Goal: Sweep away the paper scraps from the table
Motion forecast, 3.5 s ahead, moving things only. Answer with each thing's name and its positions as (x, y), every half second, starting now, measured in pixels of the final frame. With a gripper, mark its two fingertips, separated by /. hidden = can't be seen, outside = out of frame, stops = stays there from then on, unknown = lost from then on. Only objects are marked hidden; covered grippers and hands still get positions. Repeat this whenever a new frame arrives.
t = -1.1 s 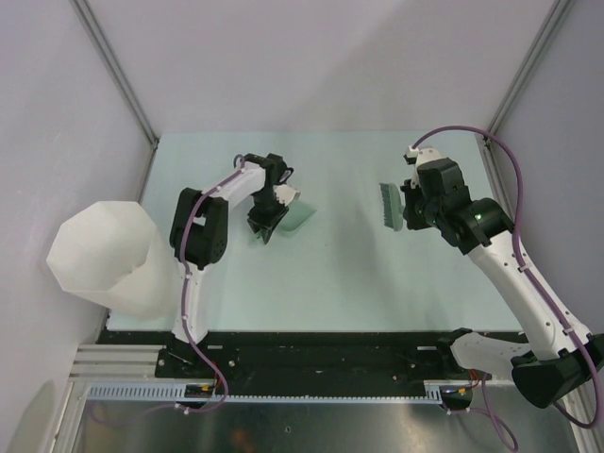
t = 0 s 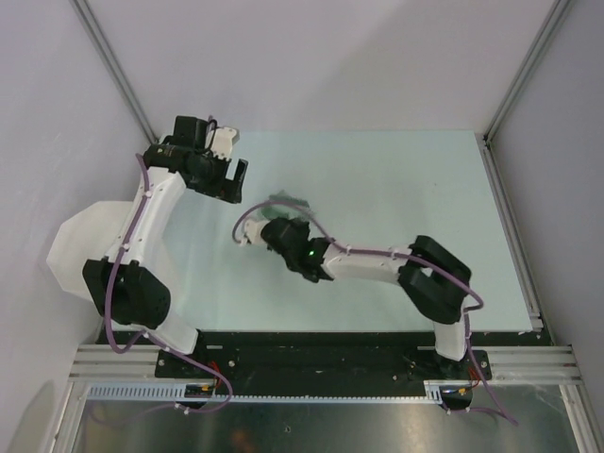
white faceted bin: (113, 259) (113, 259) (113, 259) (113, 259) (113, 259) (111, 258) (105, 255) (98, 251)
robot's left gripper: (210, 190)/(240, 199) (209, 189)/(239, 199) (209, 189)/(239, 199) (208, 190)/(238, 200) (209, 194)/(239, 204) (205, 199)/(235, 212) (204, 203)/(235, 212) (203, 219)/(233, 225)
robot's right gripper: (297, 220)/(297, 219) (288, 248)/(289, 220) (255, 296)/(245, 261) (293, 243)/(305, 233) (380, 197)/(400, 202) (431, 204)/(464, 211) (427, 224)/(459, 229) (427, 227)/(458, 233)

